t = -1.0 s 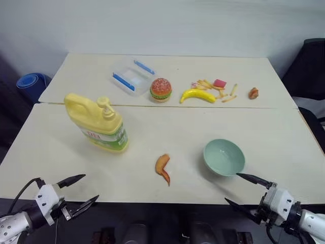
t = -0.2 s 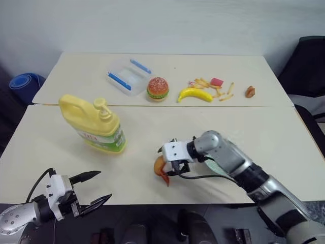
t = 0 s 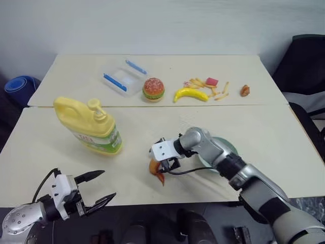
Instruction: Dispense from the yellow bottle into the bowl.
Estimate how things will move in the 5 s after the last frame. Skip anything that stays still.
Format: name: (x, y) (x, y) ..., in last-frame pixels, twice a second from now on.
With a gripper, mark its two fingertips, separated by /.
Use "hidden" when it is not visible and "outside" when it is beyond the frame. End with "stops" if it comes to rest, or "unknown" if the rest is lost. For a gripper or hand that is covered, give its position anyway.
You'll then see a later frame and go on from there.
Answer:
orange chicken wing: (156, 169) (160, 172) (172, 170) (170, 171) (173, 156) (271, 143) (270, 154) (273, 157) (271, 156) (274, 158) (268, 155)
green bowl: (217, 155) (218, 155) (219, 155) (218, 155) (222, 156) (225, 157) (222, 155) (224, 157) (211, 150) (164, 132) (132, 124)
yellow pump bottle: (89, 127) (90, 126) (90, 126) (89, 126) (93, 125) (98, 124) (94, 125) (98, 124) (95, 124) (97, 123) (91, 125)
left gripper: (105, 171)/(116, 193) (108, 166)/(120, 188) (110, 167)/(121, 188) (116, 169)/(126, 191) (125, 165)/(134, 188) (136, 160)/(145, 184) (137, 155)/(145, 179) (135, 156)/(142, 180) (120, 153)/(132, 175) (83, 95)/(90, 102) (109, 82)/(111, 84)
right gripper: (149, 151)/(158, 171) (155, 164)/(160, 173) (167, 162)/(171, 173) (170, 162)/(173, 170) (176, 147)/(176, 157) (278, 140)/(272, 148) (269, 145)/(258, 161) (220, 158)/(212, 176) (203, 159)/(197, 166) (163, 149)/(161, 155) (136, 141)/(135, 148)

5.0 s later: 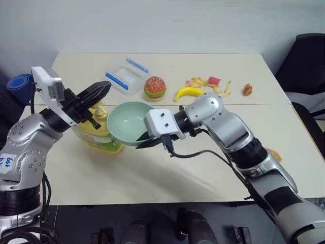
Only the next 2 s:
green bowl: (132, 124) (130, 124) (129, 125) (178, 132) (190, 142)
left gripper: (109, 82)/(111, 84) (111, 85)/(113, 88) (111, 94)/(112, 96) (82, 101)/(83, 104) (104, 162)/(108, 168)
right gripper: (136, 141)/(135, 148) (134, 141)/(133, 148) (133, 141)/(132, 148) (177, 144)/(175, 151) (185, 155)/(186, 165)

